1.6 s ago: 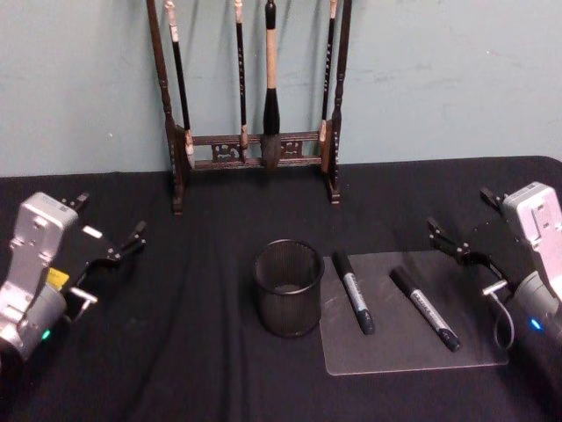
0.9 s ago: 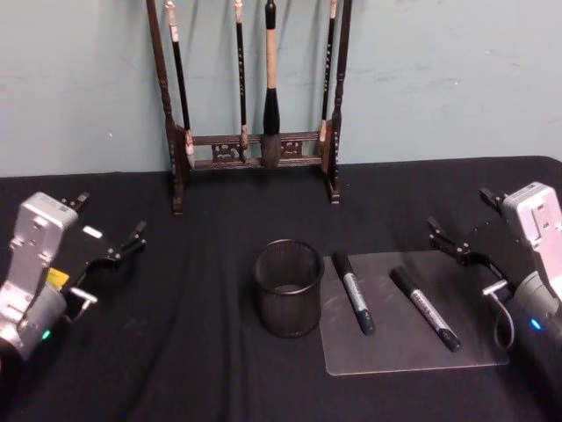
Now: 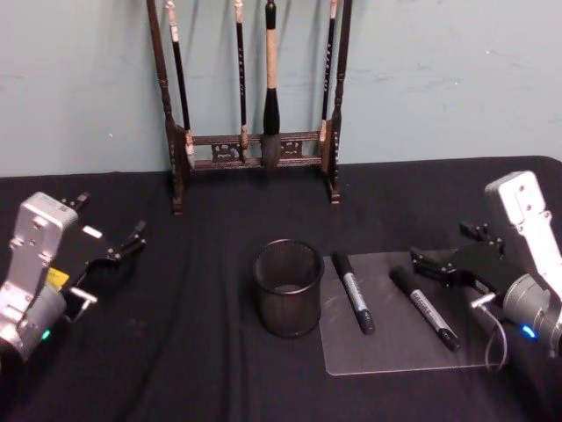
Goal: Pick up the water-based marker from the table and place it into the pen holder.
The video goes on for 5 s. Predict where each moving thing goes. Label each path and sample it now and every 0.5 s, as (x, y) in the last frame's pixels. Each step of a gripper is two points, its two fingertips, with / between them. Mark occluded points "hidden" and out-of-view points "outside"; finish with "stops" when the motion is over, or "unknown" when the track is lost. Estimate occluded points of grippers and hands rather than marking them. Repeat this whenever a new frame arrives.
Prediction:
black marker with white label: (425, 309) (425, 309) (425, 309) (425, 309) (425, 309) (425, 309) (425, 309) (426, 307) (426, 307) (429, 270) (417, 238)
robot's right gripper: (417, 255)/(464, 230) (404, 280)/(448, 256) (398, 289)/(441, 266) (395, 295)/(438, 272) (395, 298)/(437, 275) (395, 298)/(437, 275) (402, 293)/(428, 279) (411, 289)/(422, 283) (411, 288)/(422, 283) (415, 251)/(427, 246) (396, 218)/(407, 212)

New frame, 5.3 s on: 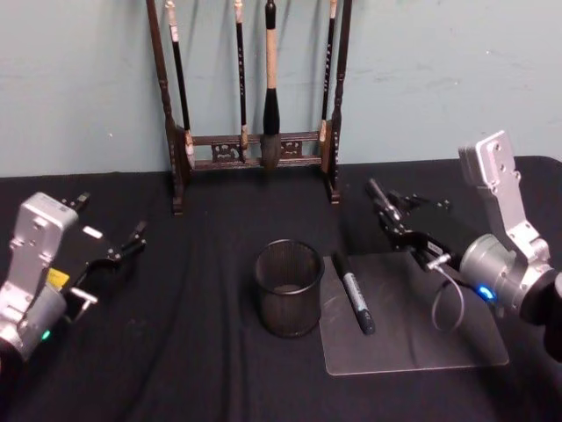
black marker with white label: (402, 223) (355, 207) (318, 208) (280, 210) (270, 215) (271, 220) (283, 259) (293, 288) stops
robot's right gripper: (379, 204)/(390, 198) (334, 188)/(345, 181) (287, 184)/(298, 176) (256, 187)/(267, 179) (247, 196)/(258, 188) (248, 196)/(259, 188) (238, 203)/(267, 179) (233, 209)/(273, 175) (244, 202)/(286, 171) (295, 185)/(343, 160) (330, 214)/(378, 194)

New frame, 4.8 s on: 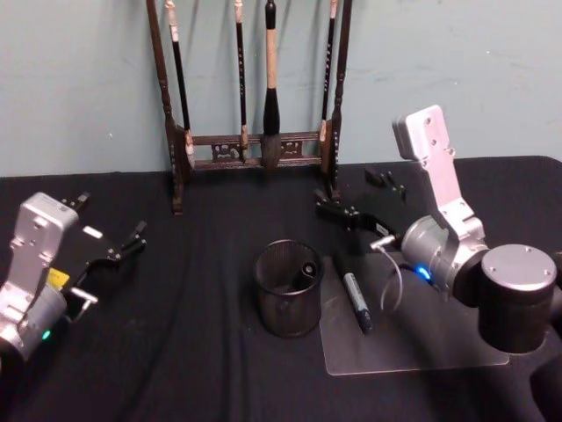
robot's right gripper: (322, 198)/(371, 177) (332, 248)/(380, 230) (332, 269)/(378, 249) (332, 272)/(377, 254) (330, 273)/(375, 256) (329, 275)/(374, 259) (329, 276)/(373, 259) (329, 276)/(373, 259) (339, 272)/(363, 263) (345, 270)/(356, 266) (346, 270)/(357, 266)

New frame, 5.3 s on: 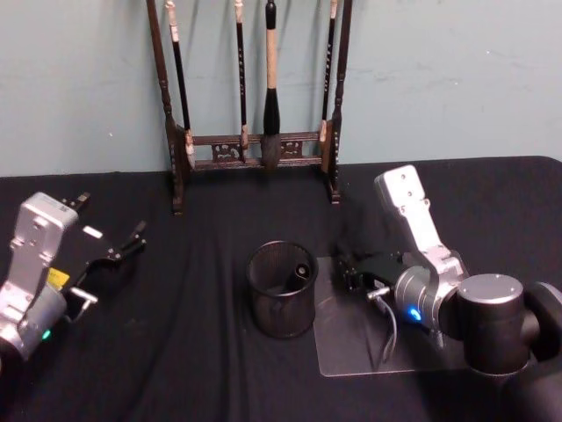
black marker with white label: (289, 288) (289, 288) (289, 288) (289, 288) (289, 288) (289, 288) (289, 288) (277, 286) (260, 281) stops
black marker with white label: (363, 283) (361, 243) (338, 194) (311, 199) (284, 204) (278, 212) (278, 218) (277, 240) (276, 275) stops
robot's right gripper: (345, 262)/(357, 257) (343, 223)/(354, 219) (311, 168)/(323, 164) (277, 161)/(288, 157) (256, 177)/(267, 172) (251, 187)/(261, 182) (250, 192)/(260, 187) (250, 192)/(260, 186) (235, 200)/(273, 179) (244, 192)/(287, 171) (332, 180)/(382, 167)

